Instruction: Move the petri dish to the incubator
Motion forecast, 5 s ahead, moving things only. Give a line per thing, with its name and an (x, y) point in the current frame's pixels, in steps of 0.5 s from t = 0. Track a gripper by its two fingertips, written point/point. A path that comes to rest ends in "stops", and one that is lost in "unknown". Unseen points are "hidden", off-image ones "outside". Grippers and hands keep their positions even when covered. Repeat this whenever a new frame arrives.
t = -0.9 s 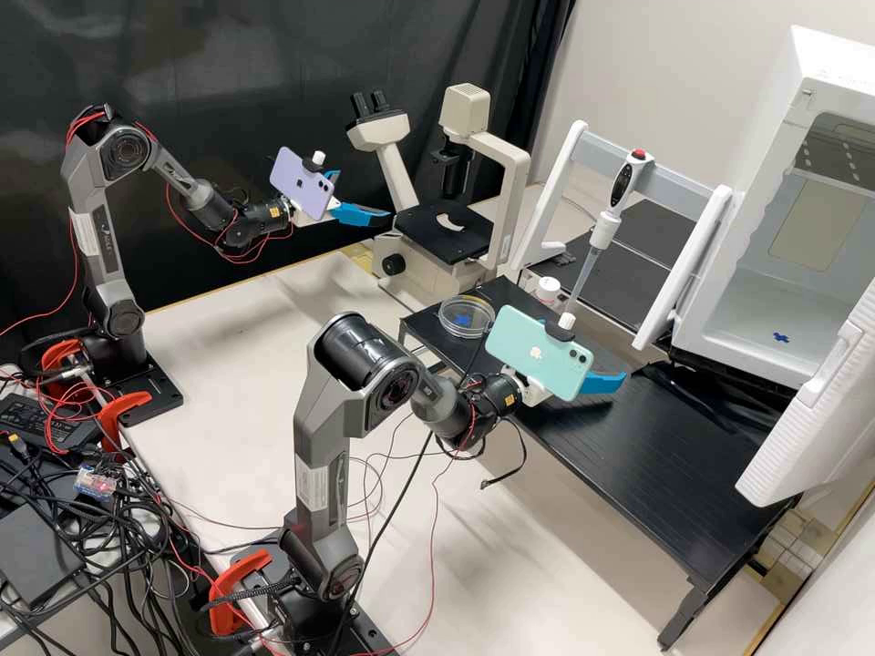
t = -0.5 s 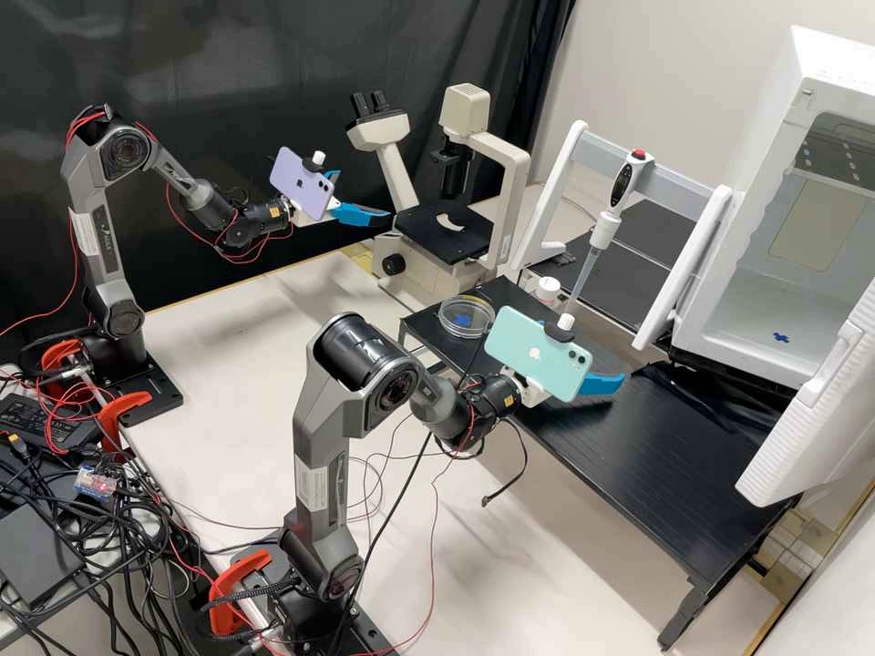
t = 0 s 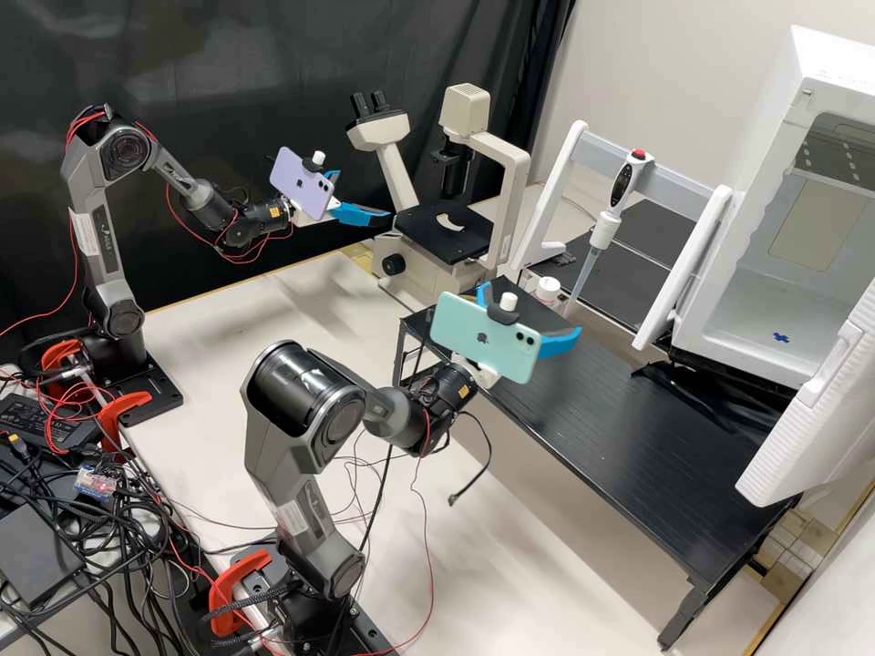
clear petri dish: hidden (466, 317) (466, 317) (466, 317) (466, 317) (469, 315) (494, 324) (599, 353) (714, 361) (763, 350) hidden
robot's right gripper: (577, 340)/(500, 296) (498, 321)/(419, 301) (495, 333)/(451, 317) (490, 332)/(445, 316) (489, 332)/(444, 316) (491, 329)/(446, 313) (510, 337)/(465, 319) (633, 376)/(586, 344) (746, 384)/(697, 346) (801, 363)/(753, 324) (821, 352)/(773, 318)

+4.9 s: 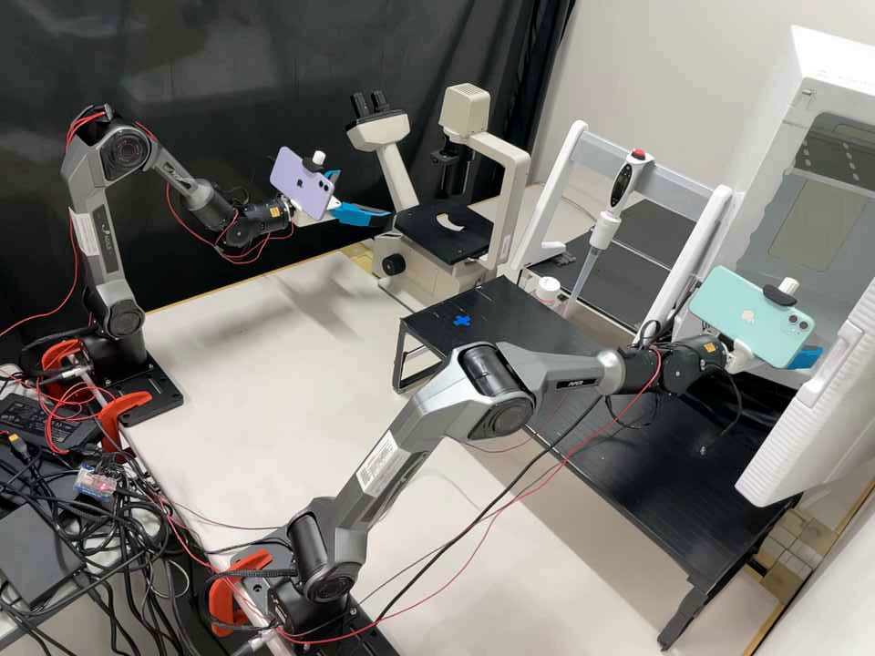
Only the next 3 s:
robot's right gripper: (819, 351)/(770, 317) (822, 354)/(775, 321) (820, 347)/(775, 313) (829, 363)/(755, 305) (827, 373)/(751, 318) (814, 389)/(736, 327) (699, 358)/(616, 296)

